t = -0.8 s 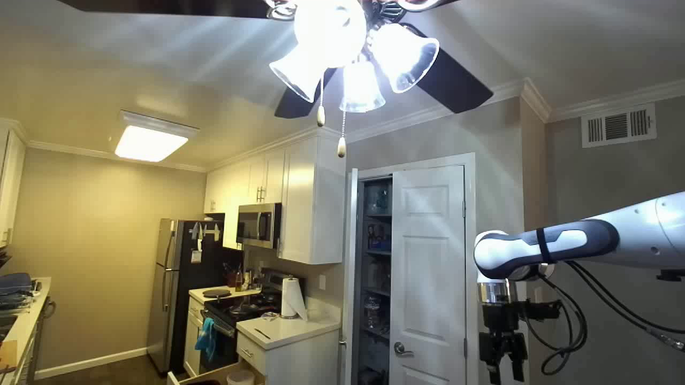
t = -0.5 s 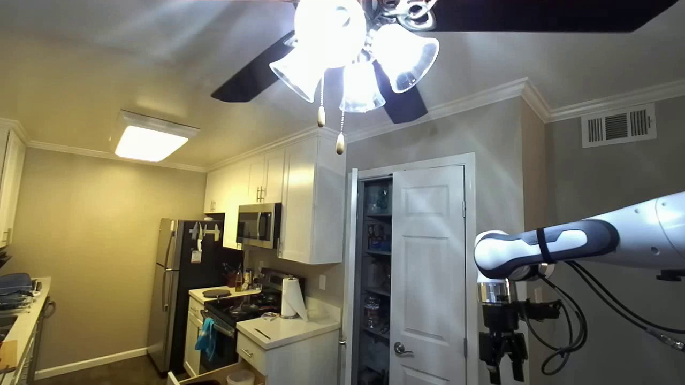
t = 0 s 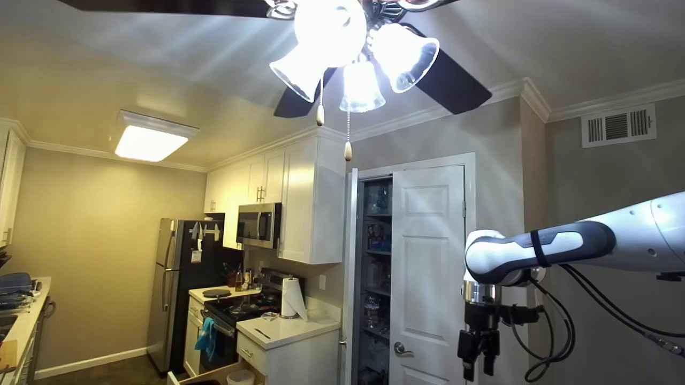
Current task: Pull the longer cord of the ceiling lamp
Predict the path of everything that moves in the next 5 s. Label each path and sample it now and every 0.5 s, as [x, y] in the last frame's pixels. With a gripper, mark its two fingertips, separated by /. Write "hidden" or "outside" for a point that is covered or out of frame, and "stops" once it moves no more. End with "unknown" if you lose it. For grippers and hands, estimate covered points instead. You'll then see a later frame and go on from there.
gripper: [488, 374]/[470, 380] [427, 357]/[411, 364] [385, 324]/[371, 332] [358, 276]/[350, 285] [335, 209]/[325, 218] [320, 159]/[305, 166] [319, 157]/[304, 164] [329, 141]/[312, 146] [340, 169]/[324, 178] [346, 147]/[329, 152] [349, 149]/[331, 154]

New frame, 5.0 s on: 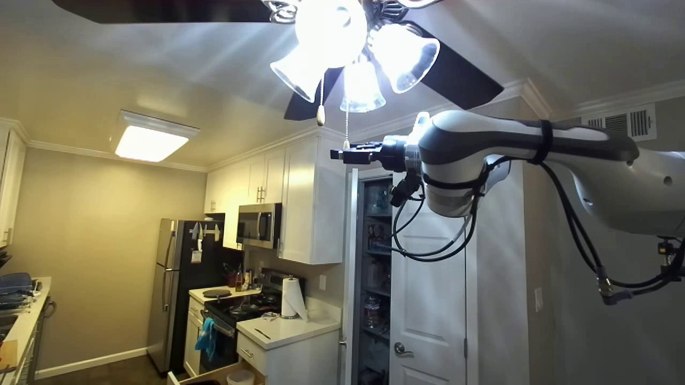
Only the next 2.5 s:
gripper: [349, 149]/[331, 154] [339, 152]/[330, 155] [335, 148]/[334, 148] [336, 158]/[335, 159] [334, 153]/[331, 154] [337, 159]/[326, 164]

